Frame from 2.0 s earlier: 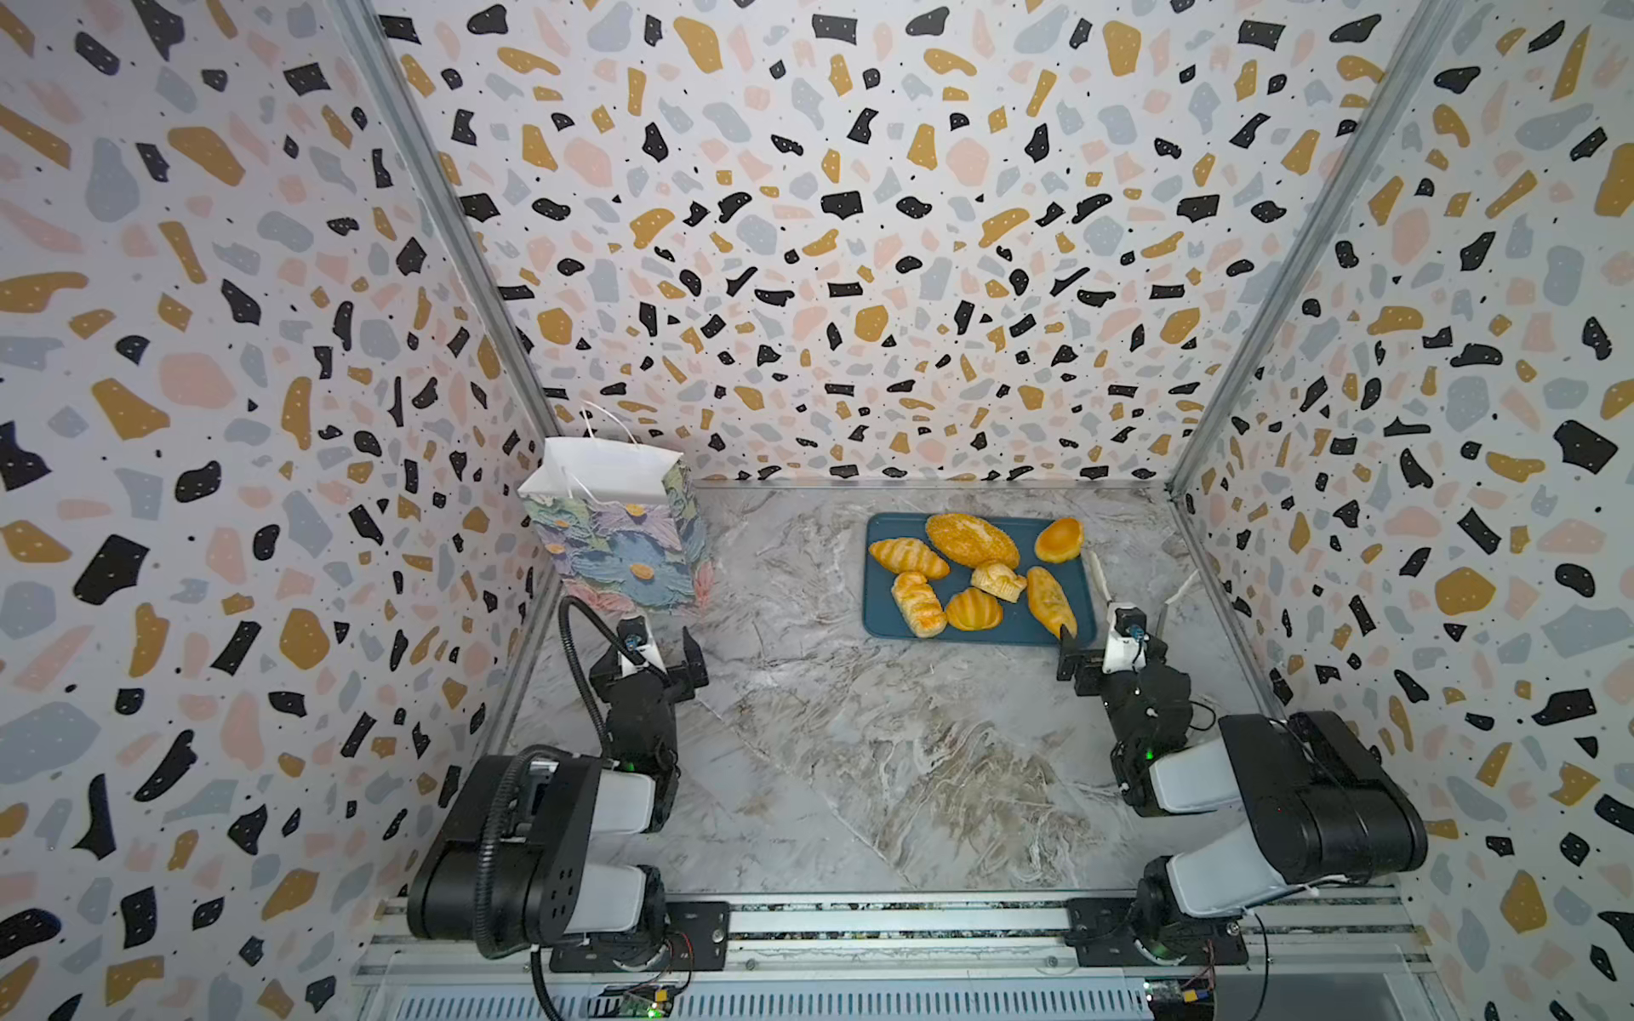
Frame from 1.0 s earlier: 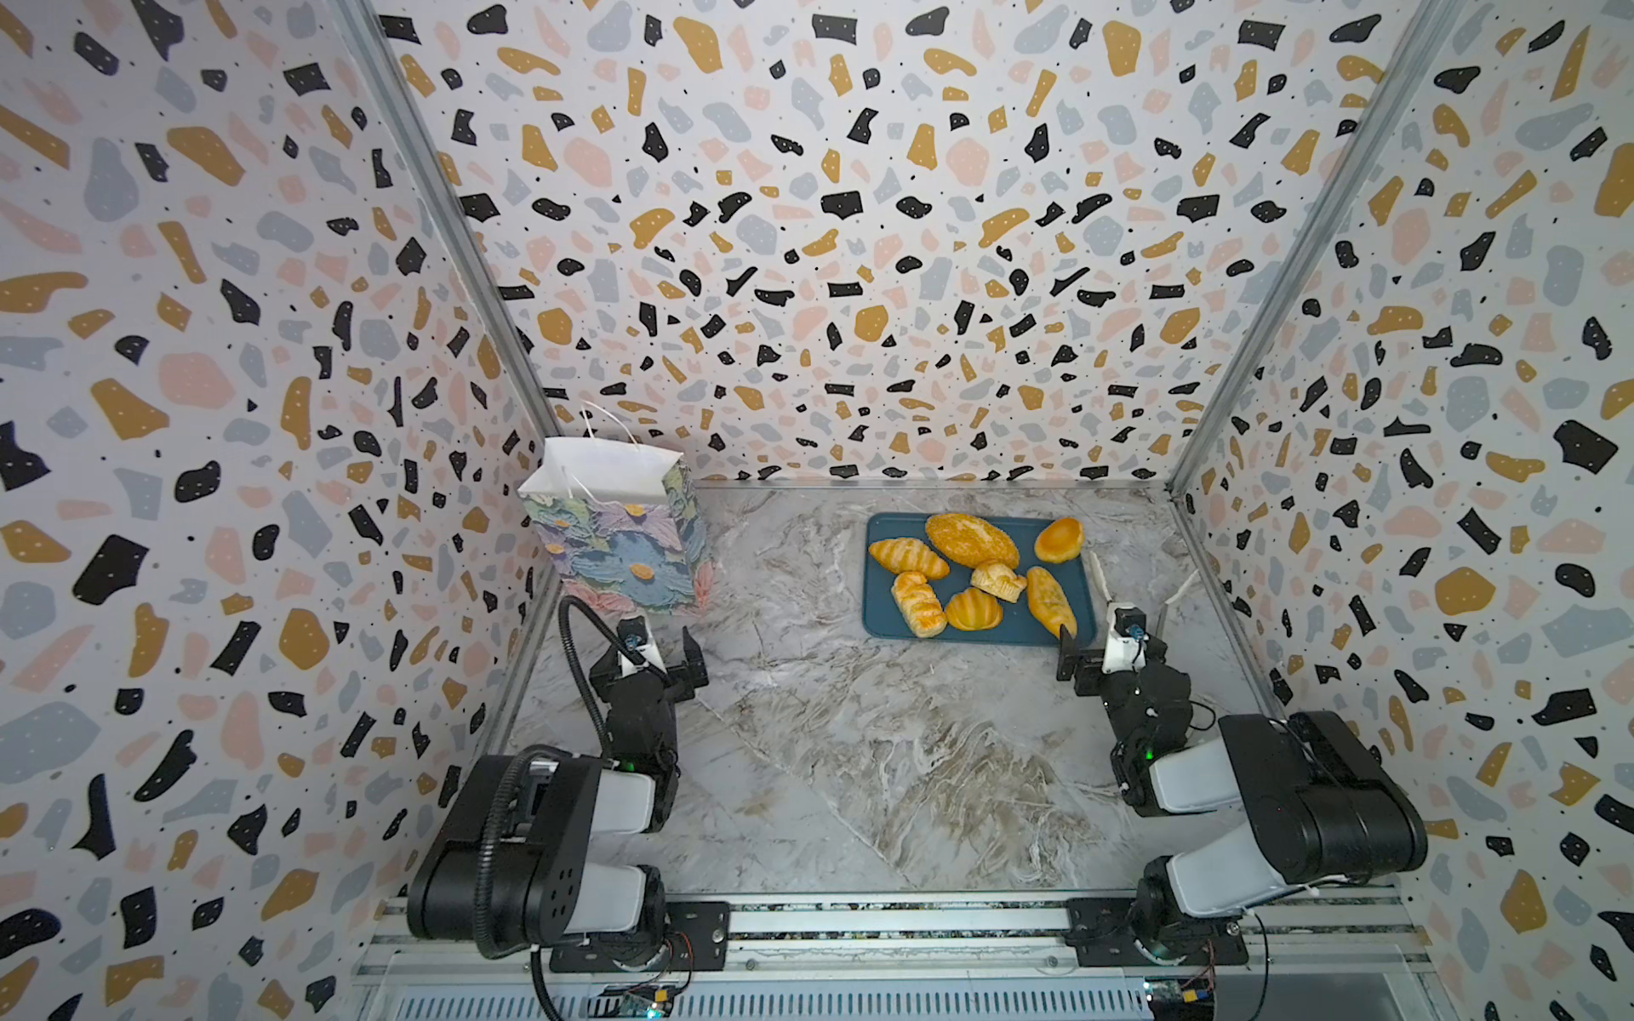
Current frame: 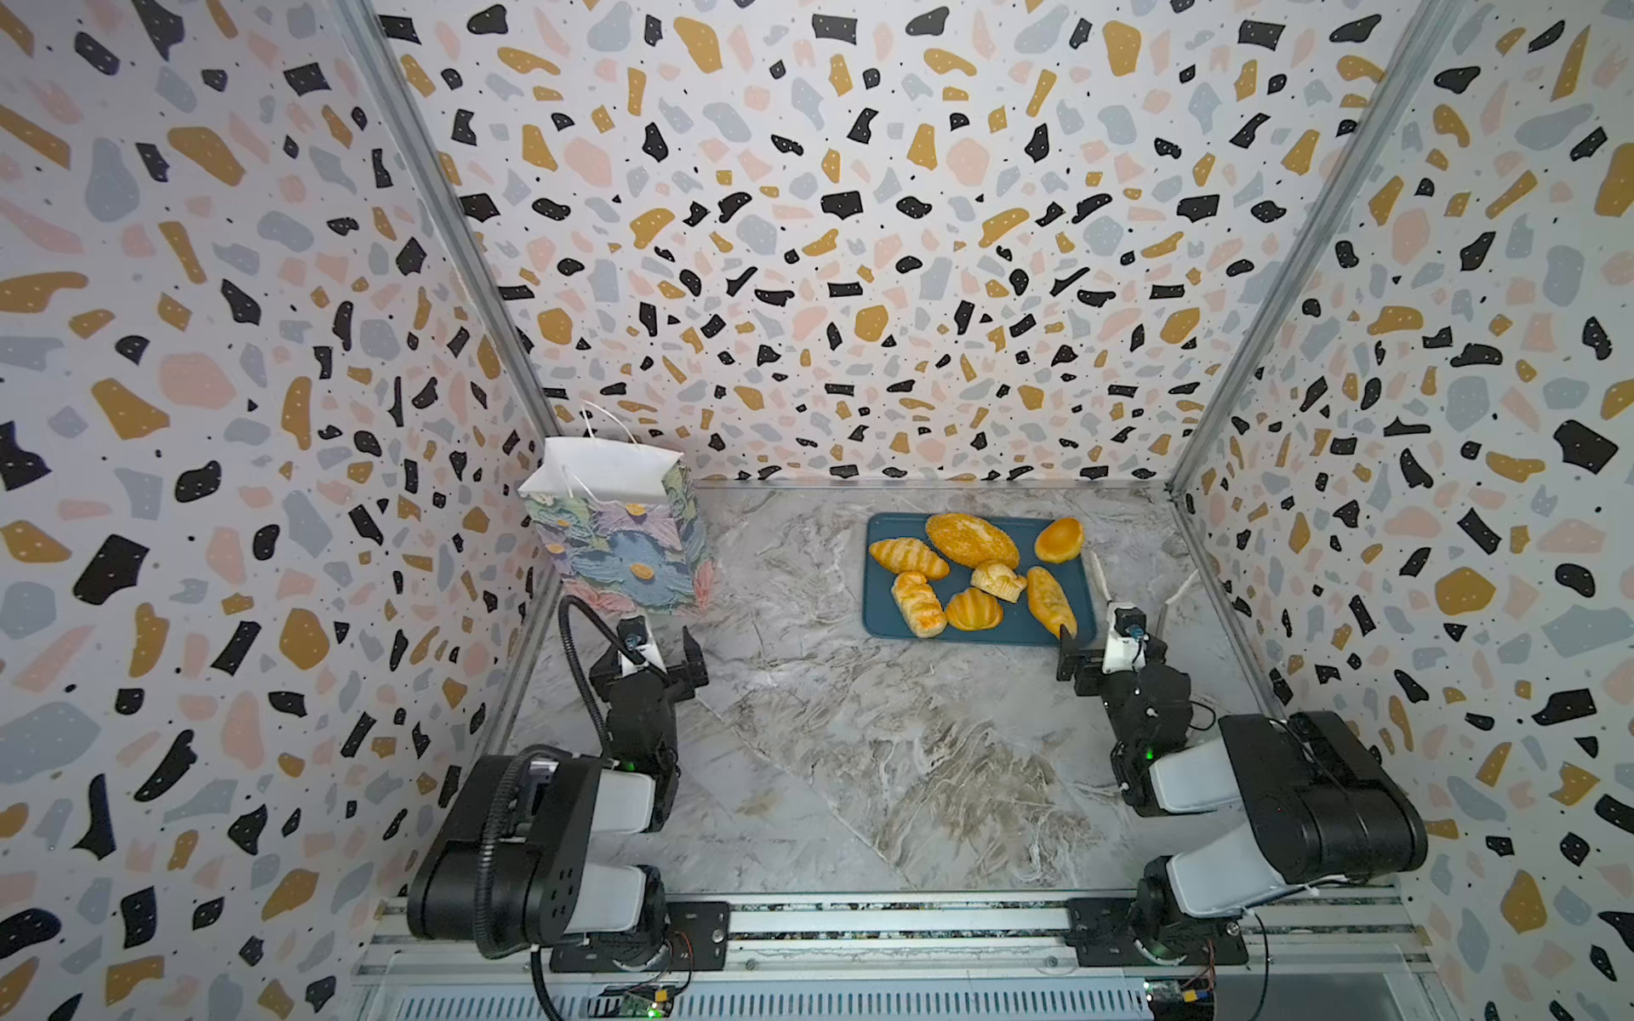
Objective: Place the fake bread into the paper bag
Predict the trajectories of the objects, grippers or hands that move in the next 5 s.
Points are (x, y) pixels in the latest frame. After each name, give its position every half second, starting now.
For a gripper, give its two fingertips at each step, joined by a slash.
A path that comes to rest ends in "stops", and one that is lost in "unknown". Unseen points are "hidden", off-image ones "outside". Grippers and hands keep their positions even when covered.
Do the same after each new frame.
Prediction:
robot's left gripper: (622, 642)/(688, 629) (610, 636)/(676, 619) (603, 635)/(669, 615) (584, 641)/(648, 610) (568, 610)/(629, 569) (578, 592)/(639, 553) (574, 540)/(639, 502) (579, 481)/(653, 451) (598, 447)/(672, 427) (620, 438)/(690, 427) (643, 458)/(702, 451)
robot's right gripper: (1065, 628)/(1127, 626) (1070, 628)/(1134, 626) (1076, 624)/(1143, 625) (1075, 622)/(1142, 623) (1073, 604)/(1139, 606) (1066, 588)/(1132, 599) (1051, 582)/(1118, 591) (1050, 587)/(1118, 593) stops

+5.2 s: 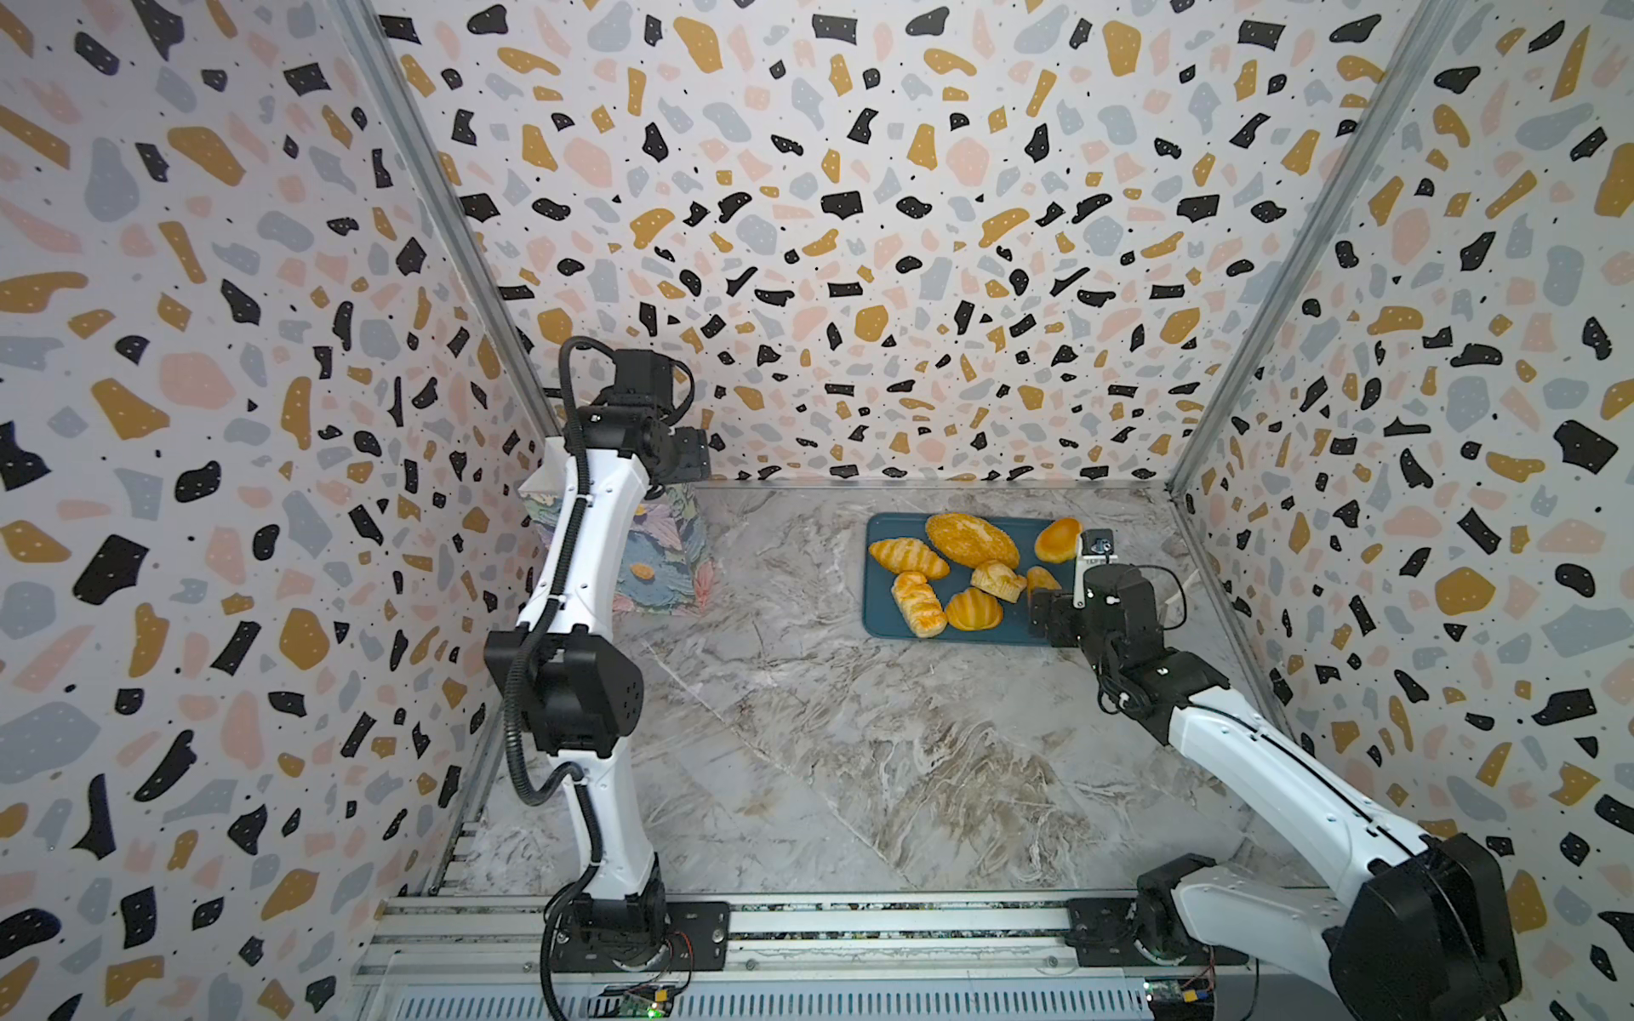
floral paper bag: (620, 523) (621, 522) (628, 523) (651, 529) (683, 533) (705, 533) (727, 533) (740, 533) stops
robot's left gripper: (649, 467)/(702, 462) (665, 480)/(695, 477) (688, 477)/(688, 477) (721, 482)/(721, 482) (760, 491)/(761, 491) (795, 486)/(800, 485) (790, 483)/(837, 463) (777, 439)/(838, 415) (708, 422)/(772, 397) (650, 427)/(716, 402) (643, 457)/(709, 440)
robot's right gripper: (1038, 590)/(1105, 592) (1038, 590)/(1106, 592) (1039, 591)/(1107, 593) (1040, 591)/(1107, 594) (1045, 589)/(1114, 593) (1048, 599)/(1116, 604) (1050, 601)/(1118, 607) (1051, 599)/(1118, 605) (1050, 588)/(1118, 594) (1052, 572)/(1121, 579) (1055, 562)/(1123, 568)

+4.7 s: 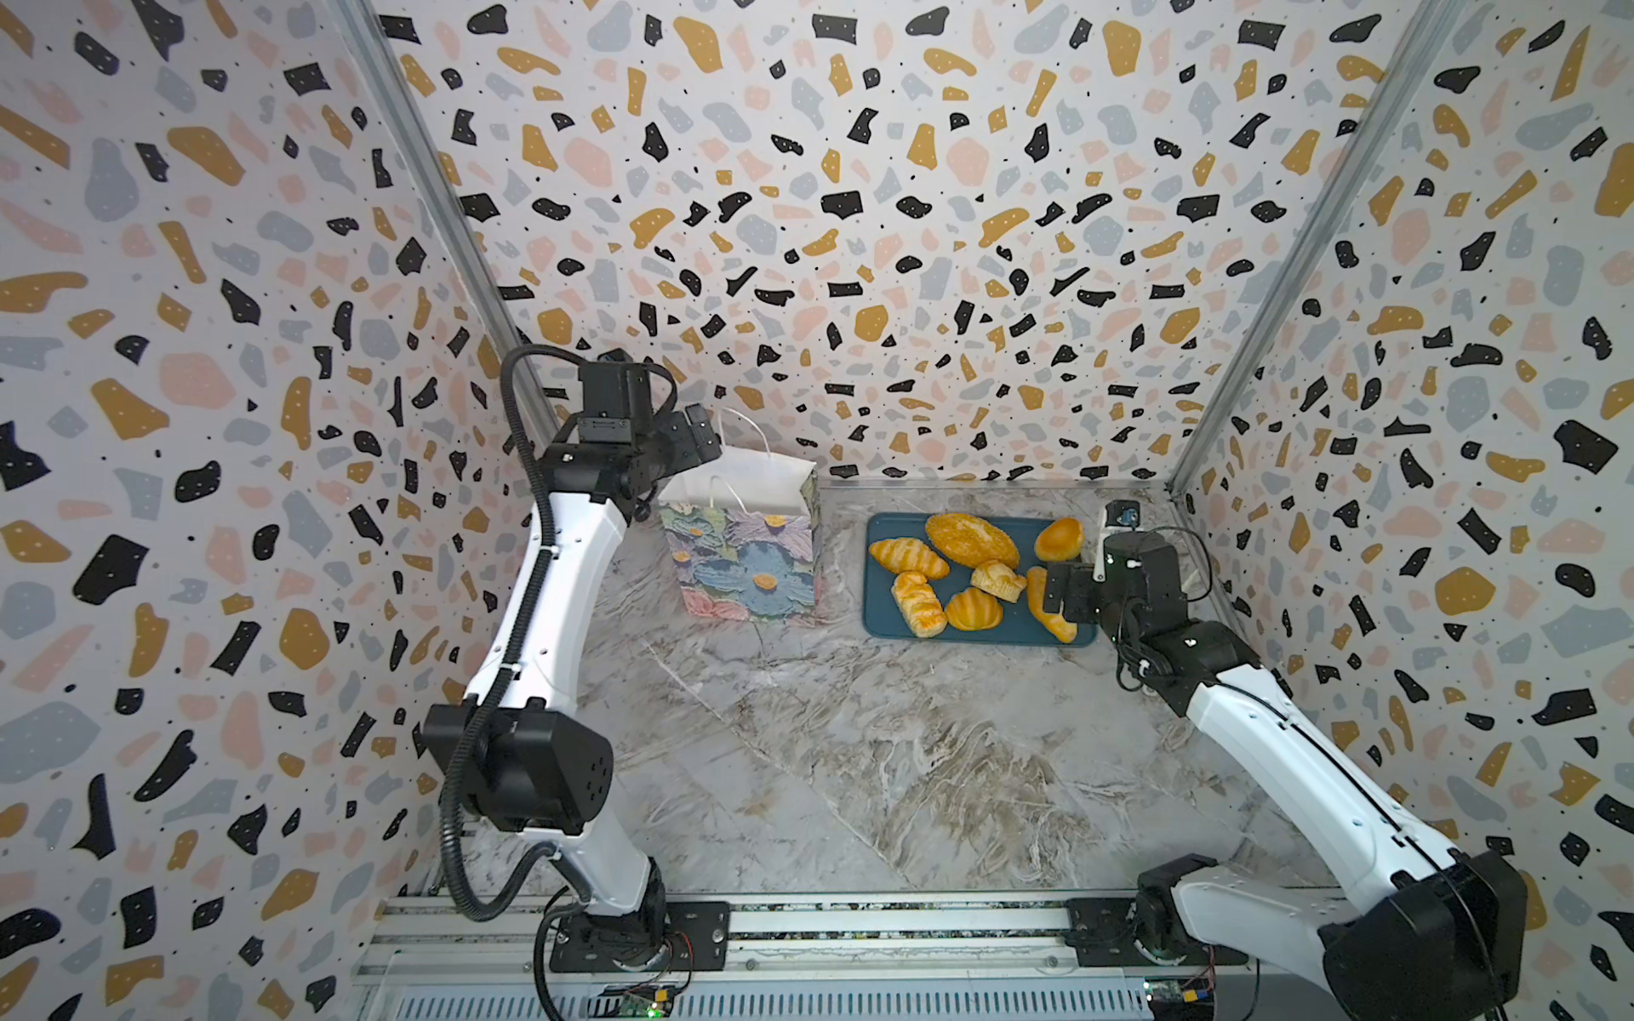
robot's left gripper: (649, 452)/(714, 430) (638, 454)/(703, 441) (659, 471)/(708, 466) (663, 465)/(694, 463) (661, 472)/(689, 468) (679, 475)/(685, 474) stops
robot's right gripper: (1055, 567)/(1125, 574) (1054, 561)/(1122, 565) (1049, 563)/(1115, 569) (1044, 563)/(1110, 570) (1046, 556)/(1112, 564) (1060, 557)/(1125, 566) (1107, 577)/(1174, 591) (1116, 627)/(1180, 645) stops

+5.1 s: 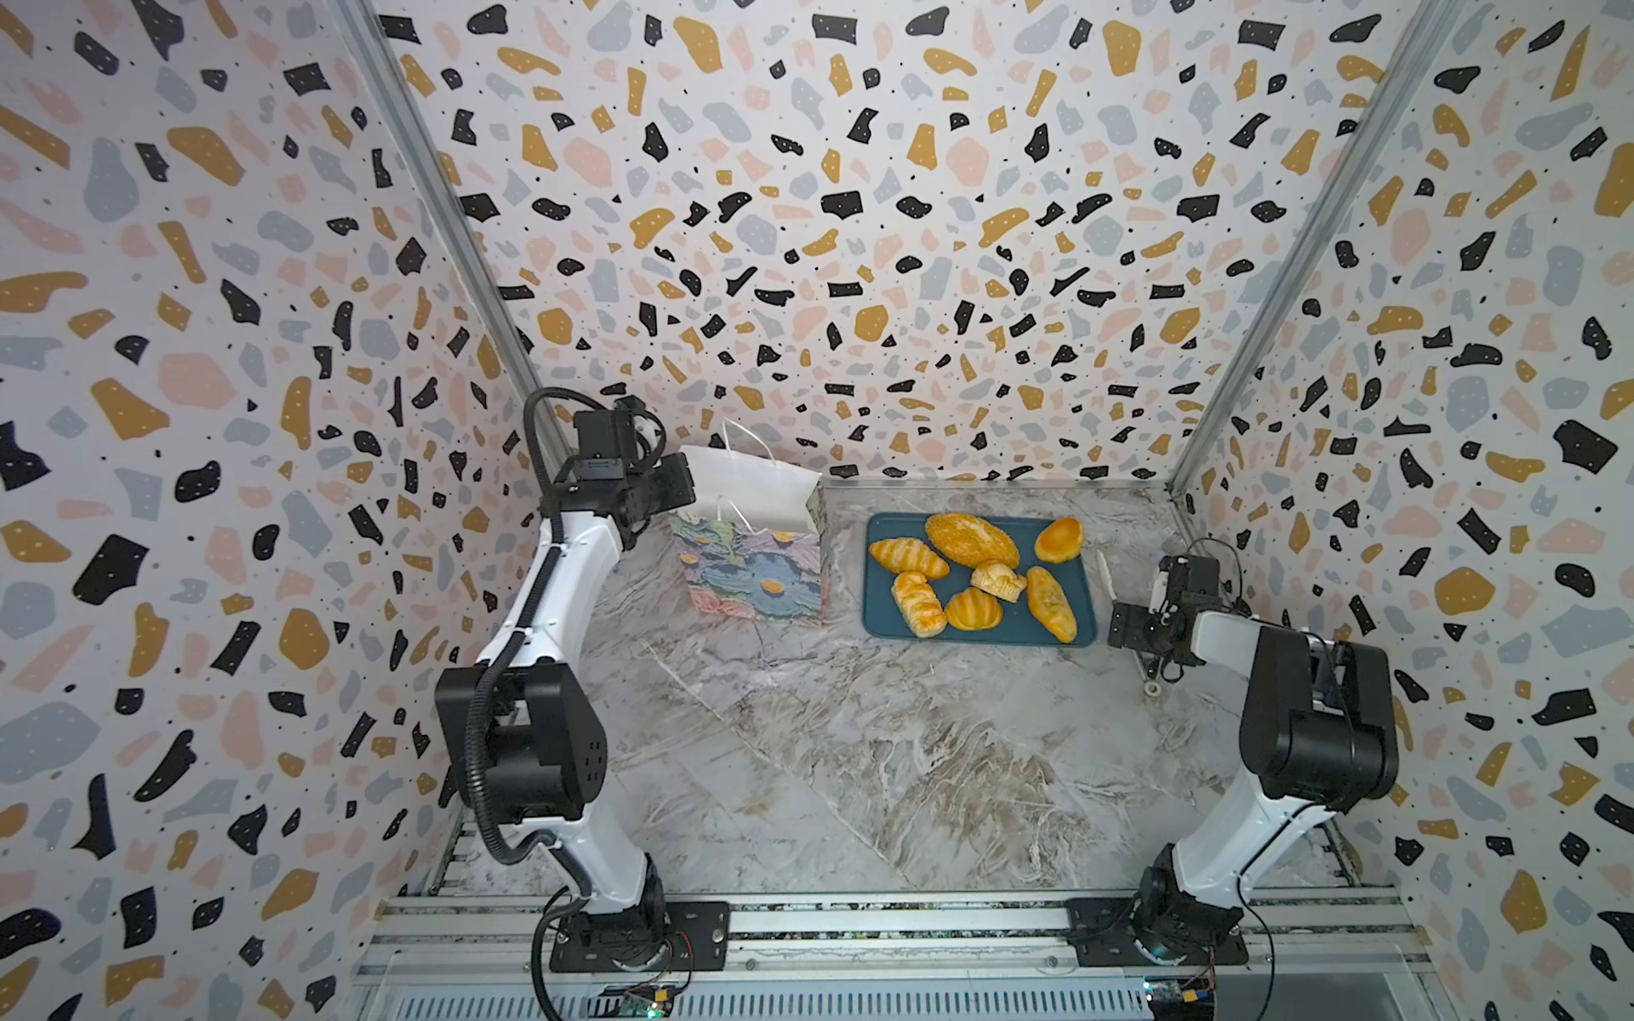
white-tipped tongs: (1141, 615) (1144, 613) (1146, 603) (1111, 586) (1088, 578) (1063, 580) (1043, 590) (1027, 599) stops
robot's right gripper: (1117, 628)/(1173, 642) (1120, 624)/(1158, 634) (1126, 611)/(1165, 619) (1091, 597)/(1133, 599) (1070, 583)/(1112, 584) (1046, 592)/(1086, 597) (1016, 607)/(1054, 612) (1006, 612)/(1043, 619) (996, 623)/(1031, 629) (995, 619)/(1022, 624) (998, 617)/(1015, 621)

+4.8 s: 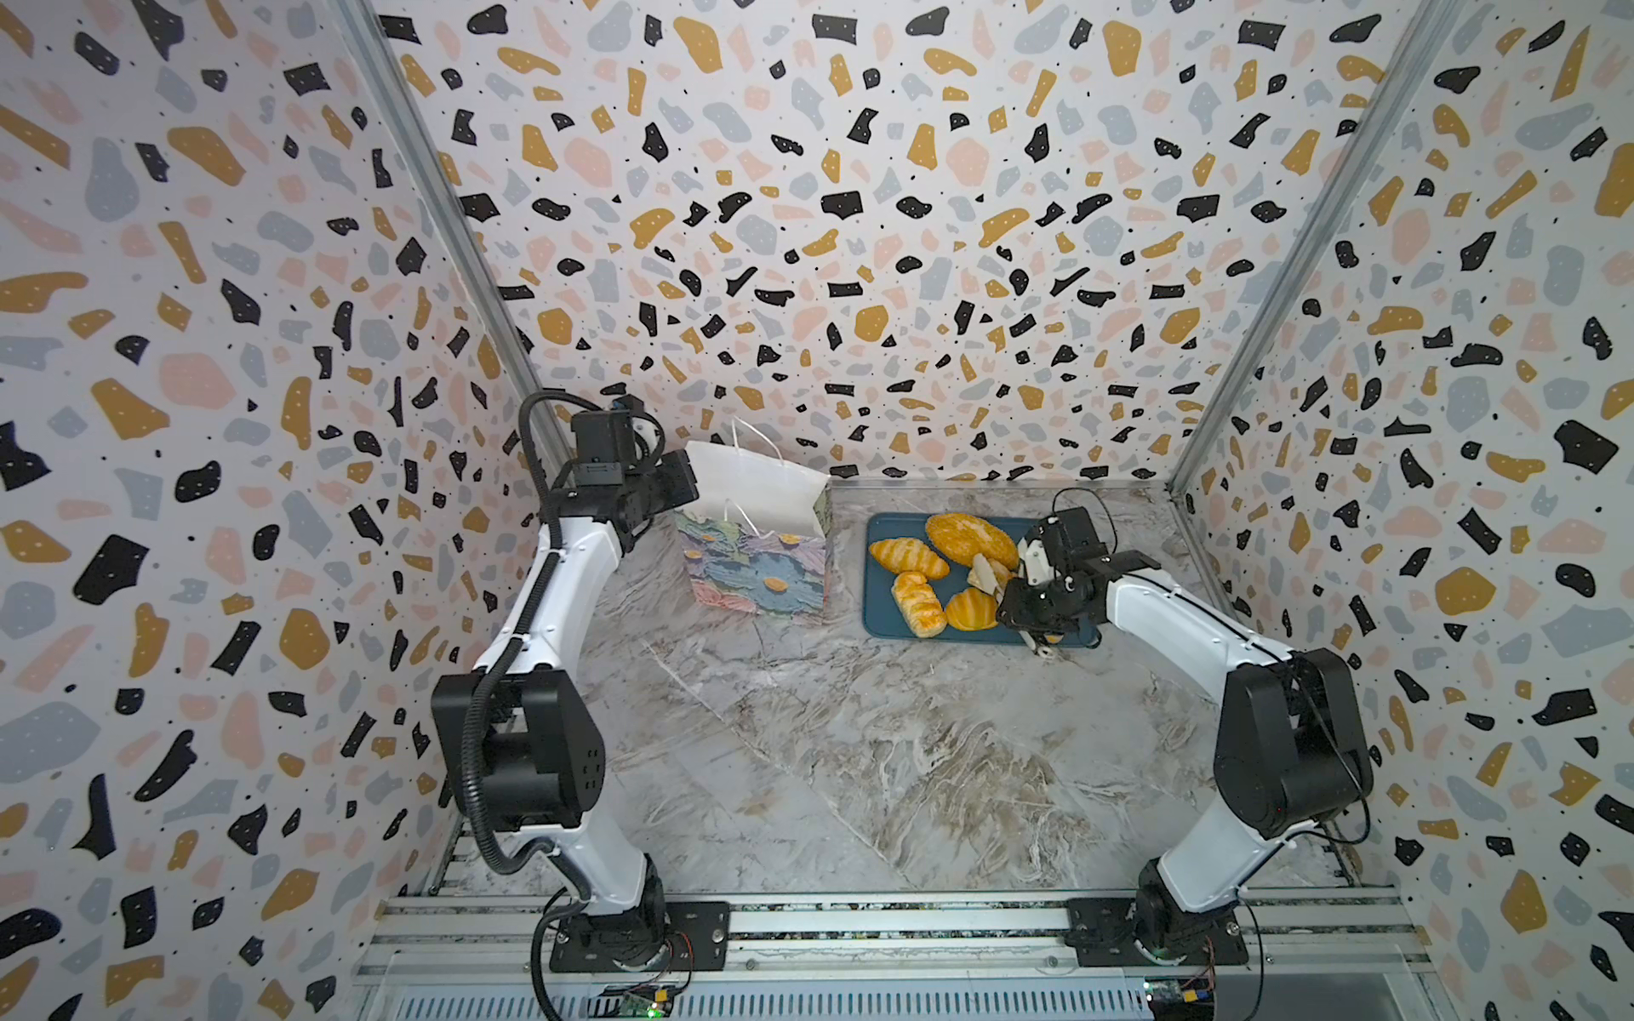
white-tipped tongs: (1016, 602) (1018, 598) (1020, 589) (1023, 582) (1026, 574) (1021, 559) (1003, 549) (980, 536) (940, 518) (878, 521) (848, 533)
small pale bread piece: (991, 577) (993, 573) (994, 559) (995, 546) (996, 533) (991, 513) (965, 498) (937, 482) (891, 449) (832, 457) (797, 477)
robot's right gripper: (997, 617)/(1017, 621) (999, 616)/(1014, 619) (1006, 606)/(1021, 609) (1008, 588)/(1024, 591) (1008, 585)/(1023, 588) (1002, 570)/(1015, 573) (979, 558)/(991, 559) (955, 547)/(967, 547) (915, 526)/(927, 525) (861, 534)/(873, 531) (829, 552)/(841, 549)

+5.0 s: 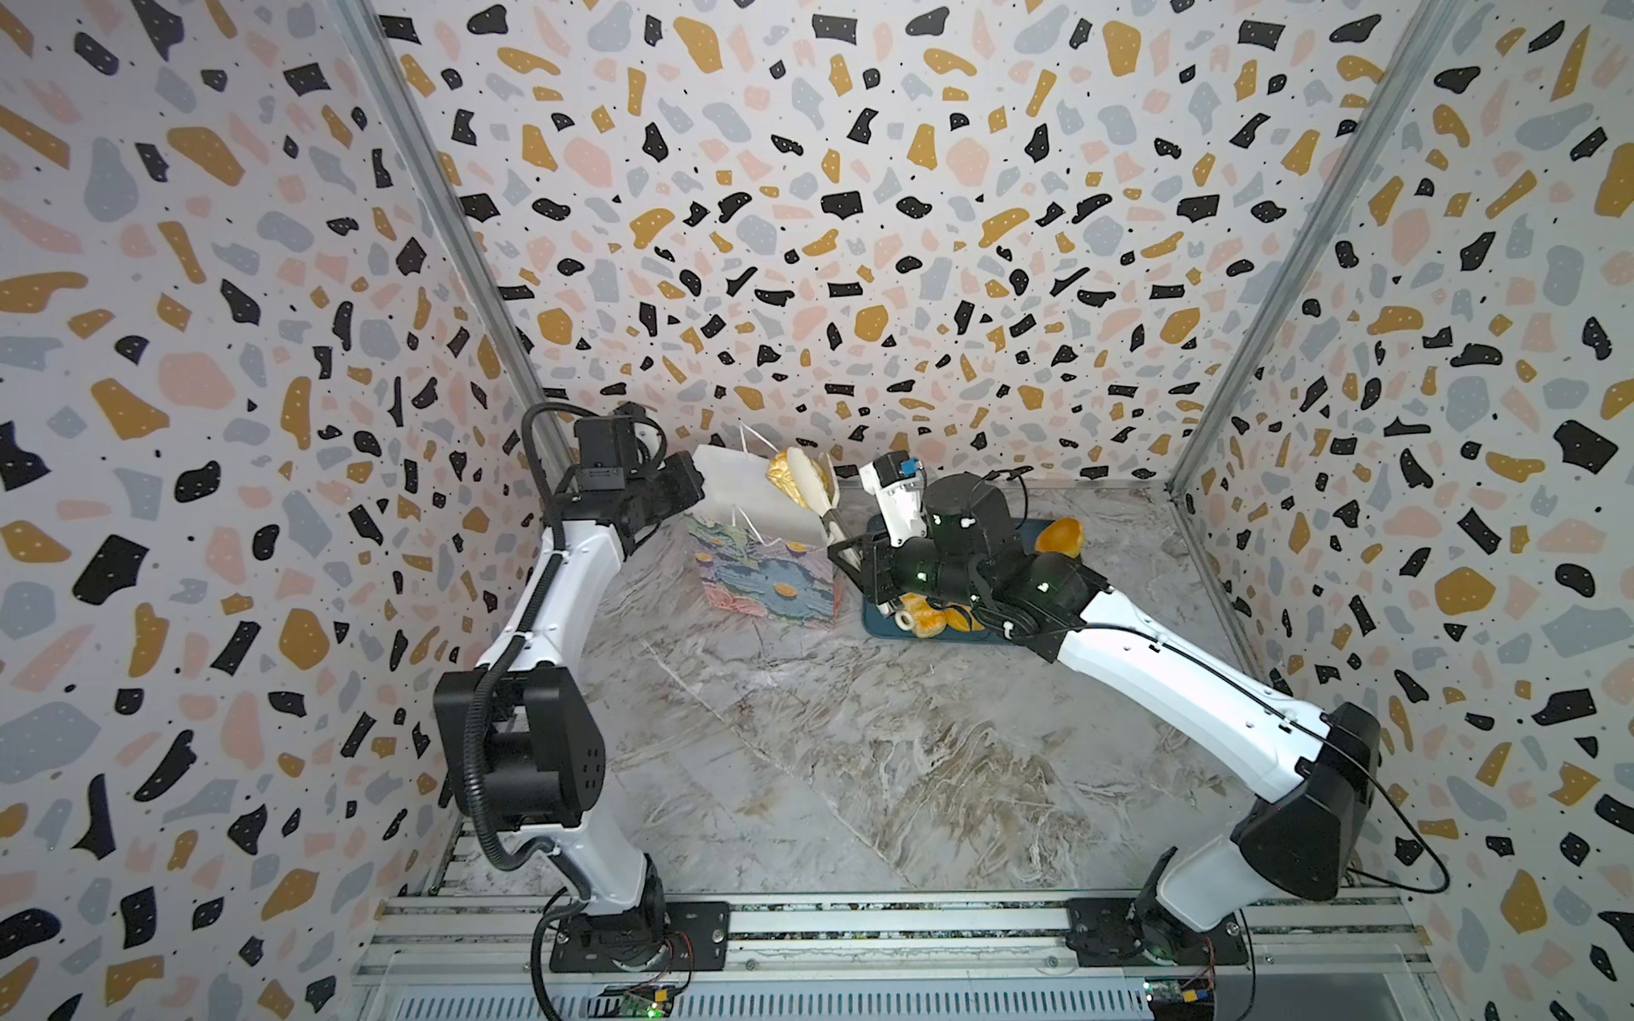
white-tipped tongs: (848, 533) (828, 530) (808, 527) (806, 520) (809, 512) (828, 509) (860, 520) (904, 552) (948, 583) (955, 601) (952, 615)
robot's right gripper: (829, 552)/(841, 549) (808, 548)/(820, 545) (794, 546)/(811, 541) (796, 535)/(821, 528) (796, 529)/(826, 520) (807, 531)/(836, 523) (856, 539)/(886, 530) (939, 576)/(969, 571) (948, 605)/(978, 598) (948, 617)/(977, 608) (947, 635)/(977, 624)

